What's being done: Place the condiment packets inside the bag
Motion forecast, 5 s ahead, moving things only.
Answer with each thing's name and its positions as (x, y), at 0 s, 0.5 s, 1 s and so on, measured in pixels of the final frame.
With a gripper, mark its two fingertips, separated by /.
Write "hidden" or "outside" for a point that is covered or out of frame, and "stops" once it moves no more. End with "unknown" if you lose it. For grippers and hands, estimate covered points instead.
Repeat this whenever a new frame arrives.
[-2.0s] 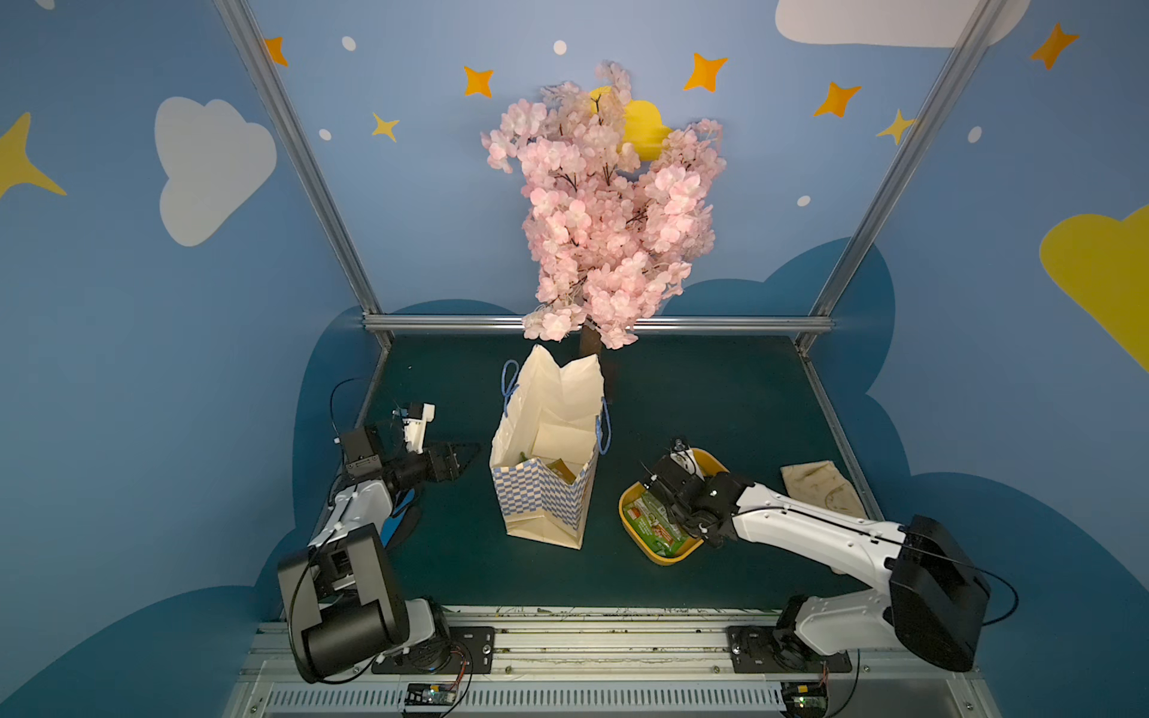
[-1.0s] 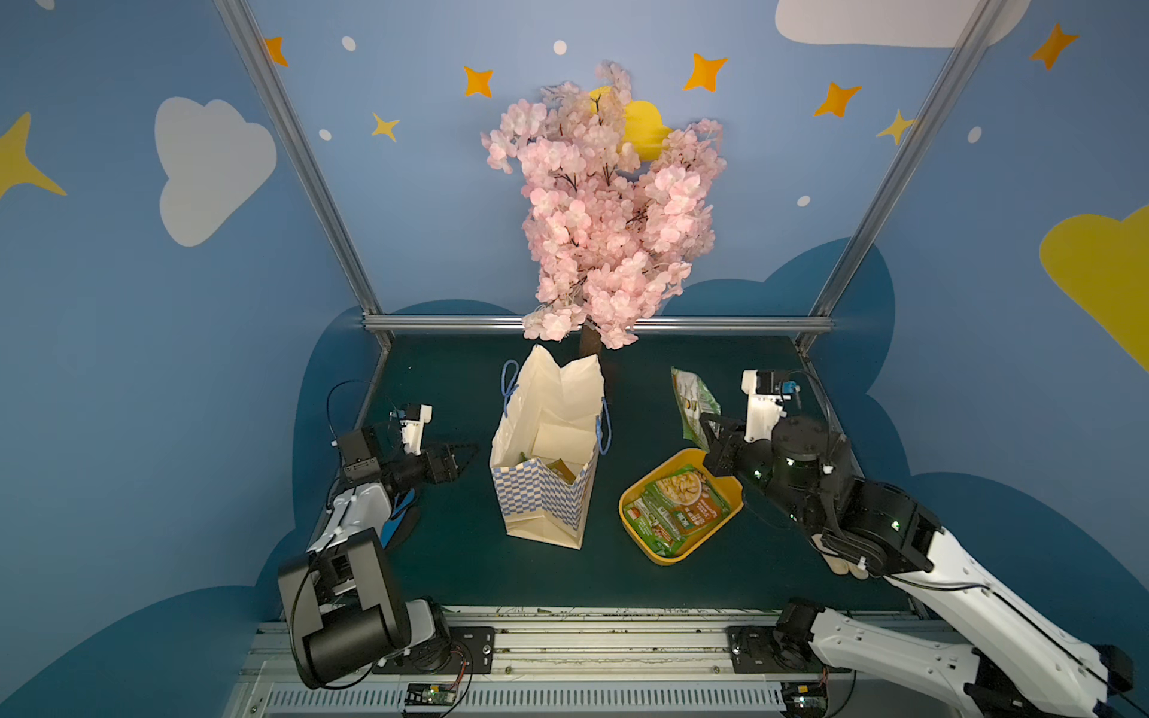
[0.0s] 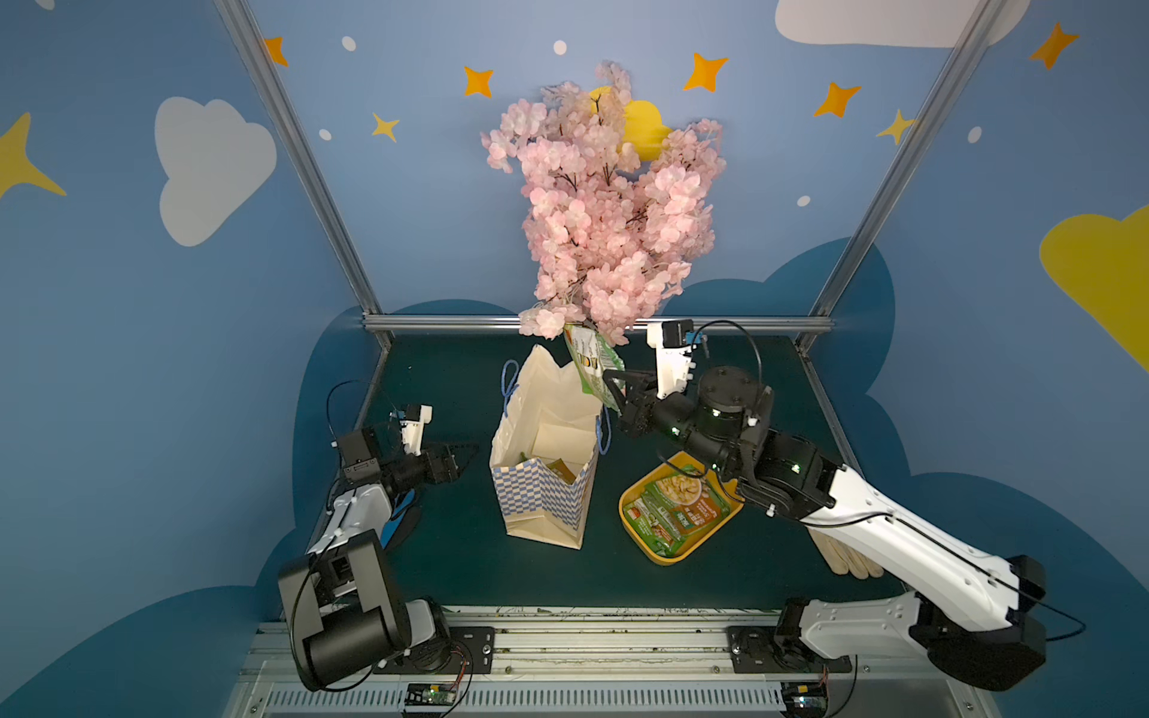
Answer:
green and white condiment packet: (594, 366) (561, 379) (546, 461) (544, 472) stops
green and orange condiment packet: (684, 499) (684, 499) (684, 499) (684, 499) (684, 499) (683, 499) (681, 494) (696, 456) (690, 419) (649, 384) (605, 360)
right gripper: (603, 377)/(609, 372) (571, 380)/(577, 374) (598, 396)/(619, 385) (642, 460)/(664, 451) (657, 506)/(677, 494) (655, 517)/(671, 505) (665, 506)/(671, 501) (687, 465)/(692, 460) (684, 423)/(690, 417) (642, 387)/(648, 381) (596, 362)/(602, 357)

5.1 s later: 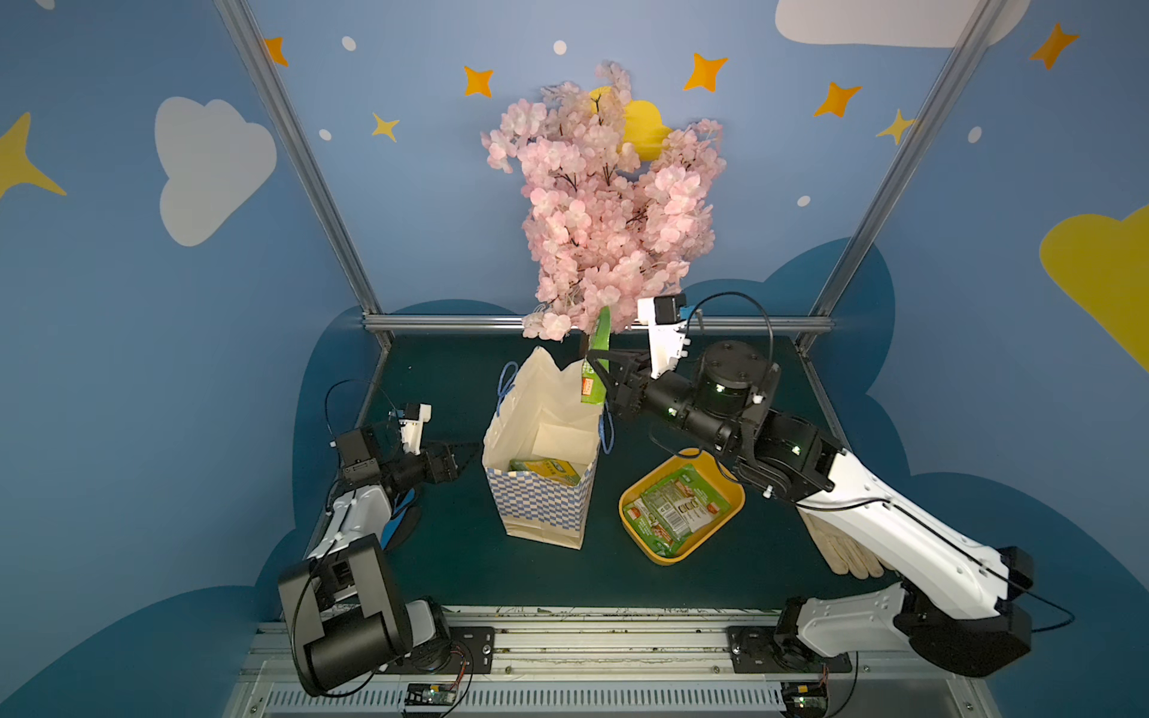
green and orange condiment packet: (596, 355) (569, 381) (548, 463) stops
right gripper: (587, 357)/(592, 352) (560, 384)/(566, 377) (568, 397)/(596, 382) (661, 445)/(686, 449) (655, 494)/(678, 487) (648, 526)/(670, 510) (652, 522)/(671, 508) (657, 517)/(668, 510) (667, 506)/(674, 500) (677, 493)/(683, 490) (695, 453)/(701, 449)

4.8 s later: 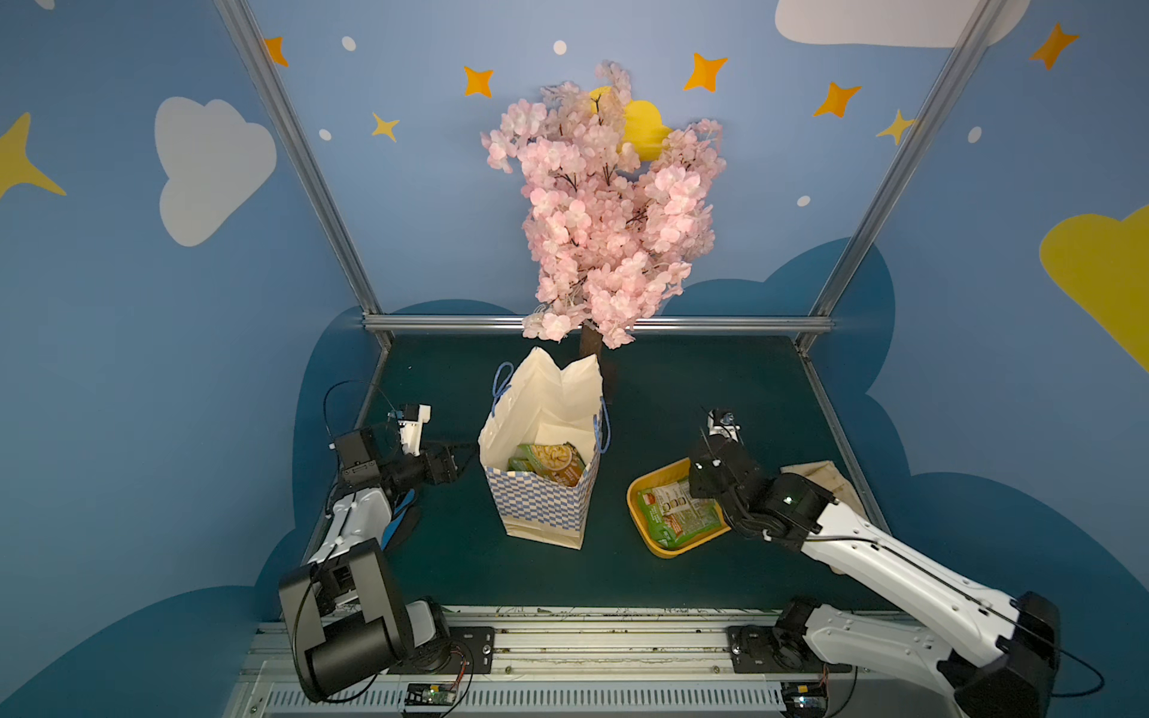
green and orange condiment packet: hidden (679, 411) (631, 381) (579, 369) (565, 427) (561, 446) stops
right gripper: (697, 474)/(702, 470) (694, 421)/(699, 416) (645, 372)/(651, 366) (587, 360)/(592, 354) (575, 361)/(596, 355) (643, 414)/(669, 417) (657, 450)/(681, 452) (653, 478)/(675, 476) (648, 506)/(670, 501) (663, 496)/(678, 490) (652, 512)/(672, 504)

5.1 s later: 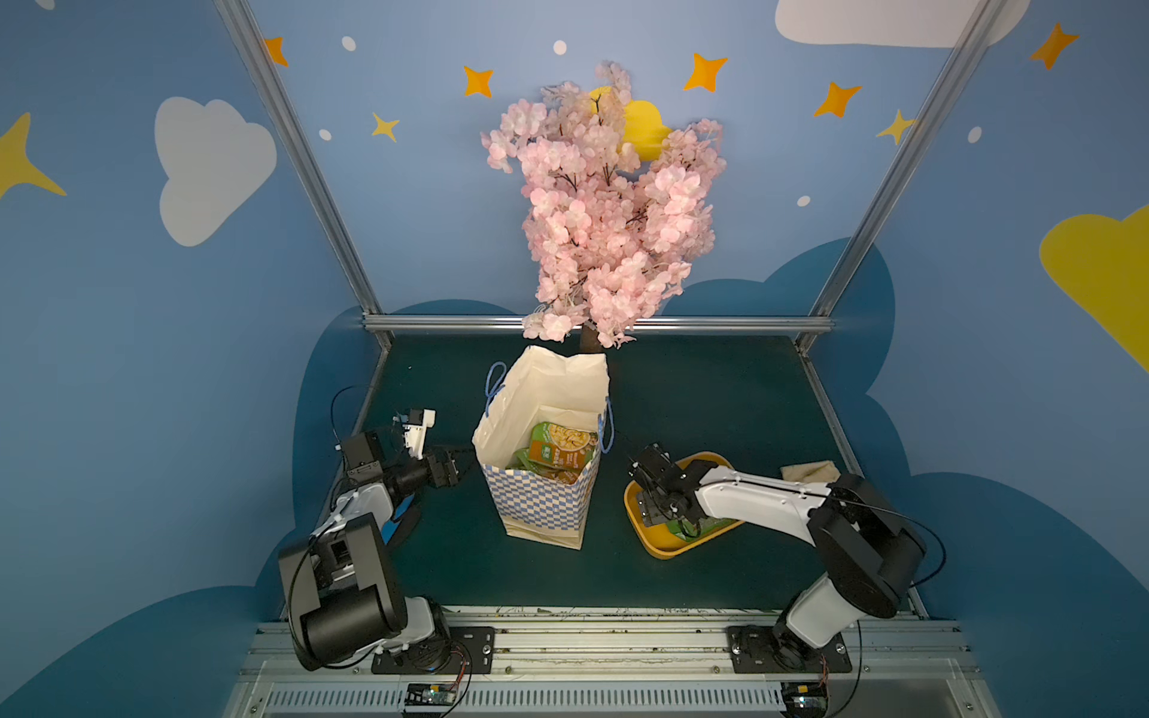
green and orange condiment packet: (693, 506) (706, 512) (720, 512) (726, 486) (702, 430) (653, 368) (599, 364) (561, 410) (548, 465) stops
yellow tray: (688, 504) (695, 504) (709, 506) stops
left gripper: (481, 452)/(479, 445) (481, 452)/(479, 445) (481, 452)/(479, 445) (481, 452)/(479, 445) (481, 452)/(479, 445) (479, 452)/(478, 445) (479, 453)/(478, 446) (479, 456)/(476, 446) (478, 459)/(473, 446) (481, 464)/(476, 450) (495, 476)/(488, 462)
right gripper: (648, 517)/(670, 508) (684, 526)/(695, 519) (699, 527)/(706, 522) (708, 493)/(713, 489) (691, 430)/(697, 425) (653, 350)/(659, 345) (598, 345)/(603, 340) (556, 353)/(571, 344) (595, 359)/(621, 354) (698, 389)/(720, 399) (736, 443)/(761, 441)

